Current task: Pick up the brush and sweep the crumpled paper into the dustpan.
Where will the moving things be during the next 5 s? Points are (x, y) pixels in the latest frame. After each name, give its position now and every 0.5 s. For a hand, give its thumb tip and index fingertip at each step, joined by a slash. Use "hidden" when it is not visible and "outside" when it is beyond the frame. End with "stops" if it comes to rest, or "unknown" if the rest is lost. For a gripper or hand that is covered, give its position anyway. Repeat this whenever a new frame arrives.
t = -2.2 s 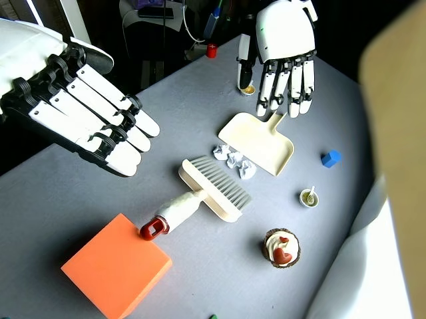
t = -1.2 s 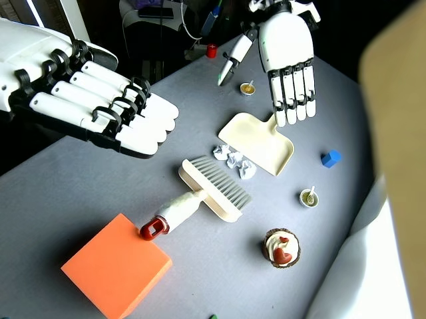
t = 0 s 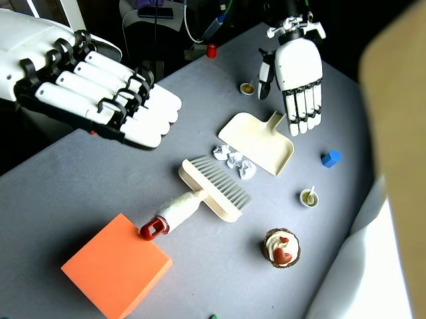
cream dustpan: (258, 142) (258, 142) (259, 142) (260, 143) (260, 143) (259, 143) (258, 144) (255, 138) (249, 126) (252, 130) (255, 137)
right robot hand: (262, 97)/(294, 134) (262, 103)/(285, 135) (264, 105)/(289, 136) (268, 105)/(295, 137) (267, 106)/(294, 138) (263, 109)/(289, 141) (264, 112)/(287, 143) (268, 113)/(284, 138) (270, 113)/(280, 130) (274, 116)/(284, 132) (276, 122)/(286, 139)

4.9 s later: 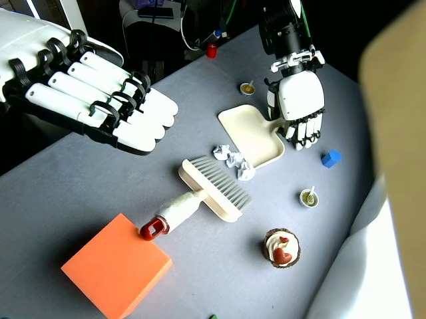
cream dustpan: (254, 135) (258, 144) (262, 146) (267, 147) (267, 149) (266, 152) (266, 154) stops
left robot hand: (120, 61)/(175, 109) (120, 62)/(177, 106) (122, 65)/(178, 103) (123, 67)/(180, 100) (136, 107)/(196, 126) (151, 157)/(216, 158) (161, 200)/(231, 187) (153, 215)/(225, 203) (158, 212)/(235, 206) (158, 214)/(238, 214) (160, 216)/(221, 215)
right robot hand: (274, 120)/(285, 136) (280, 127)/(291, 145) (285, 128)/(296, 146) (290, 129)/(302, 146) (290, 130)/(303, 148) (289, 131)/(302, 149) (289, 132)/(302, 151) stops

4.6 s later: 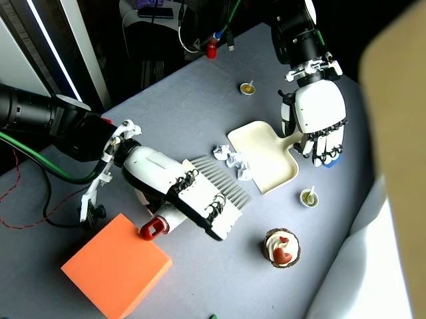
cream brush with red-tipped handle: (202, 197) (199, 194) (197, 191) (197, 186) (202, 178) (198, 159) (190, 157) (187, 154) (198, 154) (209, 153) (216, 145)
left robot hand: (158, 215)/(238, 216) (161, 216)/(217, 214) (164, 217)/(197, 212) (169, 214)/(189, 208) (174, 205)/(198, 198) (186, 183)/(199, 175) (181, 180)/(194, 172) (180, 178)/(193, 169) (192, 182)/(204, 169) (202, 181)/(214, 168) (209, 174)/(221, 161)

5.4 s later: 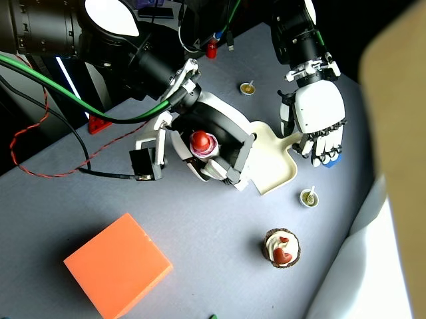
cream brush with red-tipped handle: (214, 151) (231, 141) (239, 135) (232, 139) (233, 142) (237, 143) (244, 141) (247, 143) (244, 148) (249, 139) (253, 142)
left robot hand: (206, 179)/(218, 165) (229, 171)/(239, 157) (238, 166)/(249, 151) (223, 171)/(236, 158) (226, 172)/(239, 158) (234, 172)/(246, 158) (242, 167)/(253, 153) (246, 167)/(257, 155) (239, 177)/(253, 163) (245, 169)/(258, 154) (249, 169)/(261, 155)

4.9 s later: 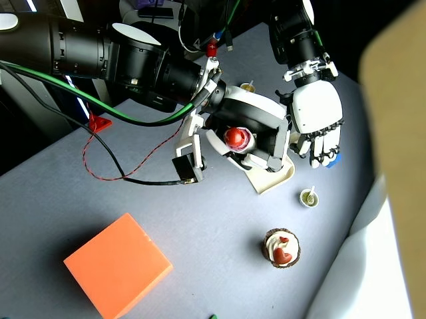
cream brush with red-tipped handle: (252, 142) (257, 139) (264, 134) (203, 171) (198, 170) (193, 169) (192, 169) (192, 166) (186, 164) (173, 167) (167, 191)
left robot hand: (248, 169)/(260, 156) (253, 165)/(265, 152) (260, 167)/(278, 152) (178, 218)/(205, 201) (174, 214)/(200, 198) (171, 211)/(195, 195) (170, 209)/(194, 194) (171, 205)/(196, 194) (175, 192)/(201, 193) (175, 177)/(210, 199) (167, 192)/(222, 229)
right robot hand: (284, 136)/(298, 154) (284, 136)/(299, 154) (284, 136)/(299, 154) (286, 134)/(300, 152) (287, 133)/(301, 151) (287, 132)/(301, 150) (286, 133)/(303, 157) (285, 133)/(308, 165) (288, 132)/(314, 163) (294, 127)/(324, 157) (296, 122)/(327, 153)

